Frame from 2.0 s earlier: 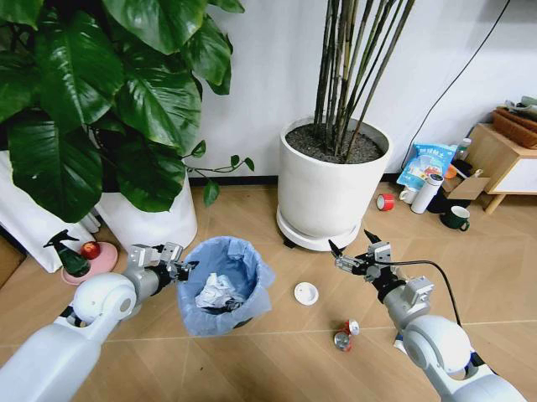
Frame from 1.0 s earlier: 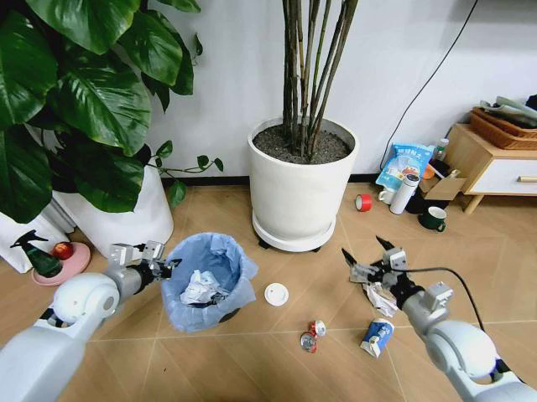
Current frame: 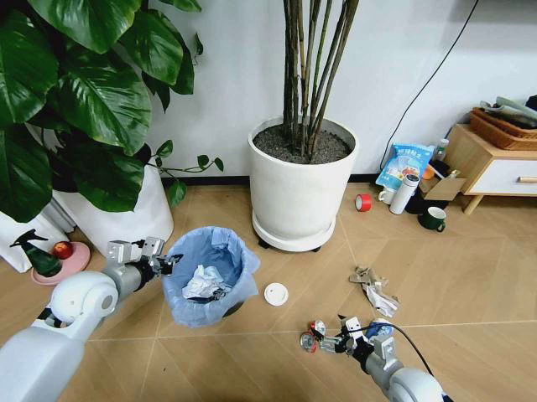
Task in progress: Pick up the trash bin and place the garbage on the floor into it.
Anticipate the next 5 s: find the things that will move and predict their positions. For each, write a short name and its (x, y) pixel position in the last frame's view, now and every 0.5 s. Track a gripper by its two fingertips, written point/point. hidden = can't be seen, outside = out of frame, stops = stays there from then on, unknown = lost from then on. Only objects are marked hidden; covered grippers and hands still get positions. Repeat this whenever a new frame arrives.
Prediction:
trash bin with blue liner: (210, 276) (211, 276) (212, 275) (212, 274) (212, 274) (217, 276) (232, 283) (248, 277) (246, 278) (235, 278) (220, 273)
crushed red can: (313, 336) (313, 336) (313, 336) (313, 332) (318, 319) (330, 268) (297, 188) (260, 206) (257, 248) (245, 272) (229, 268)
robot's left gripper: (180, 256)/(180, 256) (183, 254)/(183, 254) (183, 254)/(183, 254) (182, 253)/(183, 253) (182, 253)/(182, 253) (187, 254)/(187, 254) (203, 262)/(204, 262) (222, 255)/(222, 255) (218, 255)/(218, 255) (203, 256)/(203, 256) (193, 251)/(194, 251)
robot's right gripper: (336, 317)/(313, 329) (332, 333)/(308, 343) (322, 335)/(299, 341) (315, 335)/(302, 338) (313, 335)/(309, 335) (335, 269)/(332, 270) (298, 185)/(294, 187) (255, 221)/(250, 224) (258, 234)/(243, 244) (300, 217)/(272, 228) (327, 266)/(305, 271)

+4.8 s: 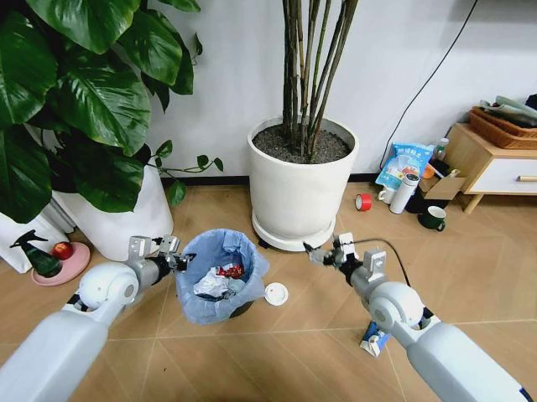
trash bin with blue liner: (221, 276) (218, 267) (216, 261) (217, 262) (218, 263) (221, 265) (224, 268) (232, 270) (244, 271) (257, 272) (251, 272)
crushed red can: (230, 271) (228, 262) (227, 256) (227, 257) (228, 258) (230, 260) (233, 263) (242, 265) (255, 266) (268, 268) hidden
white cup lid: (276, 294) (276, 294) (276, 294) (277, 291) (281, 288) (287, 279) (295, 261) (290, 250) (276, 243) (262, 236) (258, 252)
robot's left gripper: (194, 254)/(194, 254) (188, 246)/(188, 246) (186, 242)/(186, 242) (188, 242)/(188, 242) (189, 242)/(189, 242) (193, 244)/(193, 244) (195, 245)/(195, 245) (197, 251)/(198, 251) (217, 258)/(217, 259) (232, 248)/(232, 248) (228, 249)/(228, 249)
robot's right gripper: (333, 244)/(308, 250) (299, 282)/(277, 286) (298, 281)/(277, 285) (300, 284)/(280, 287) (295, 285)/(286, 286) (293, 286)/(293, 286) (299, 269)/(299, 269) (320, 222)/(320, 222) (301, 188)/(301, 188) (274, 225)/(272, 227) (284, 222)/(264, 233)

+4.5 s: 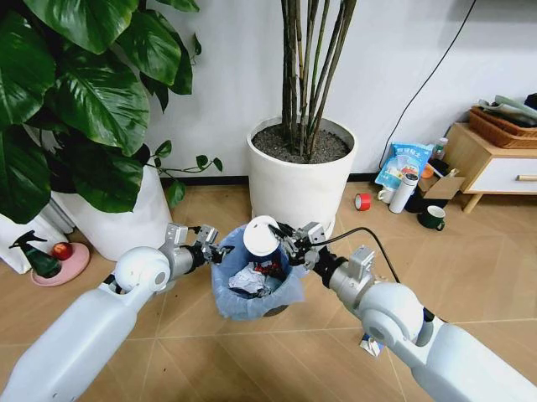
trash bin with blue liner: (257, 272) (251, 272) (245, 272) (242, 273) (244, 275) (246, 276) (246, 276) (246, 277) (250, 278) (253, 279) (255, 279)
white cup lid: (262, 236) (258, 252) (253, 268) (252, 275) (254, 277) (256, 278) (255, 278) (256, 279) (259, 280) (262, 281) (263, 281)
blue paper cup: (378, 338) (378, 338) (378, 338) (378, 338) (378, 338) (377, 337) (377, 336) (367, 326) (322, 286) (278, 247) (251, 238)
robot's left gripper: (232, 248)/(232, 248) (228, 249)/(228, 249) (216, 249)/(216, 249) (214, 249)/(214, 249) (218, 251)/(218, 251) (219, 251)/(219, 251) (218, 250)/(219, 250) (219, 251)/(219, 252) (222, 252)/(222, 252) (228, 253)/(228, 253) (228, 253)/(228, 253)
robot's right gripper: (274, 225)/(272, 227) (284, 222)/(264, 233) (370, 231)/(339, 234) (417, 302)/(386, 301) (409, 345)/(380, 332) (397, 345)/(370, 330) (383, 338)/(371, 331) (384, 318)/(384, 317) (376, 231)/(376, 231) (293, 203)/(293, 203) (255, 232)/(252, 233)

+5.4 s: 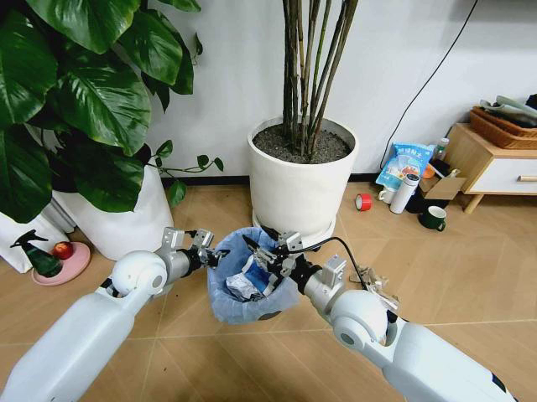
crumpled brown and white paper: (374, 291) (374, 291) (374, 291) (374, 291) (374, 288) (373, 284) (394, 245) (364, 201) (298, 199) (270, 231) (255, 265)
robot's left gripper: (227, 251)/(228, 251) (219, 250)/(219, 250) (217, 249)/(217, 249) (219, 249)/(219, 249) (220, 249)/(220, 250) (220, 250)/(220, 250) (222, 253)/(222, 253) (223, 254)/(223, 254) (226, 252)/(226, 252) stops
robot's right gripper: (262, 228)/(246, 237) (348, 214)/(319, 219) (391, 263)/(365, 267) (399, 290)/(375, 294) (383, 299)/(370, 301) (376, 293)/(375, 293) (392, 254)/(391, 254) (365, 210)/(365, 210) (310, 211)/(309, 211) (266, 241)/(266, 242) (266, 251)/(257, 263)

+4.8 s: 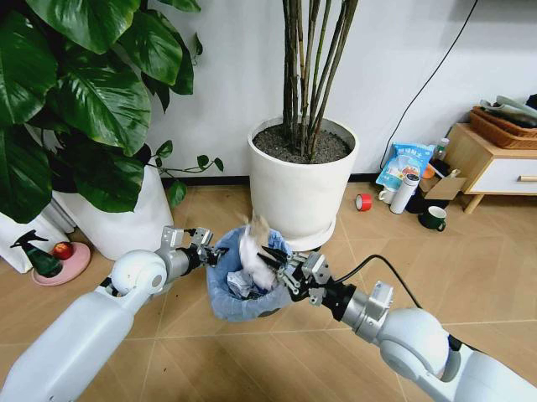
trash bin with blue liner: (252, 273) (248, 274) (232, 269) (219, 268) (211, 274) (209, 281) (215, 290) (216, 294) (218, 295) stops
blue paper cup: hidden (258, 276) (243, 270) (230, 268) (222, 273) (219, 278) (225, 285) (226, 288) (228, 289) stops
crumpled brown and white paper: (258, 254) (250, 283) (234, 278) (221, 278) (213, 283) (211, 289) (217, 297) (218, 301) (220, 303) stops
robot's left gripper: (226, 249)/(226, 249) (223, 249)/(223, 249) (210, 247)/(210, 247) (181, 249)/(181, 249) (167, 254)/(167, 254) (175, 261)/(175, 261) (181, 270)/(181, 270) (181, 274)/(181, 274) stops
robot's right gripper: (264, 254)/(260, 259) (294, 225)/(274, 241) (386, 206)/(352, 211) (433, 229)/(394, 228) (443, 243)/(400, 241) (438, 250)/(394, 249) (436, 251)/(392, 251) (433, 253)/(389, 254) (431, 256)/(387, 256) (426, 256)/(382, 258) (425, 257)/(382, 259)

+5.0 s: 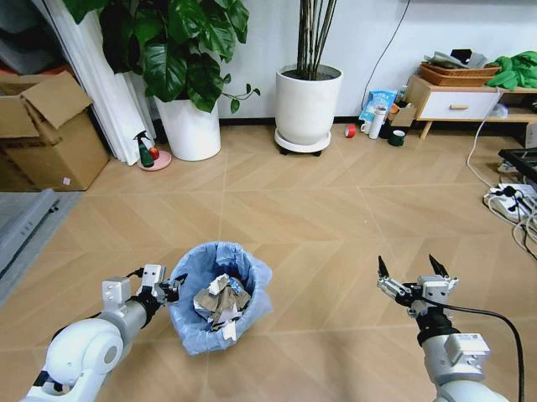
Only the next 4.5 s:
trash bin with blue liner: (220, 297) (218, 298) (218, 300) (220, 300) (221, 299) (212, 295) (193, 300) (181, 299) (181, 296) (182, 295)
crumpled brown and white paper: (222, 305) (221, 306) (221, 307) (222, 307) (223, 307) (214, 301) (196, 303) (185, 302) (184, 297) (185, 296)
robot's left gripper: (184, 276)/(184, 276) (183, 277)/(183, 277) (183, 278)/(183, 278) (184, 278)/(184, 278) (185, 277)/(185, 277) (184, 279)/(184, 279) (155, 293)/(155, 293) (139, 302)/(139, 301) (146, 297)/(153, 294) (125, 292)/(149, 279)

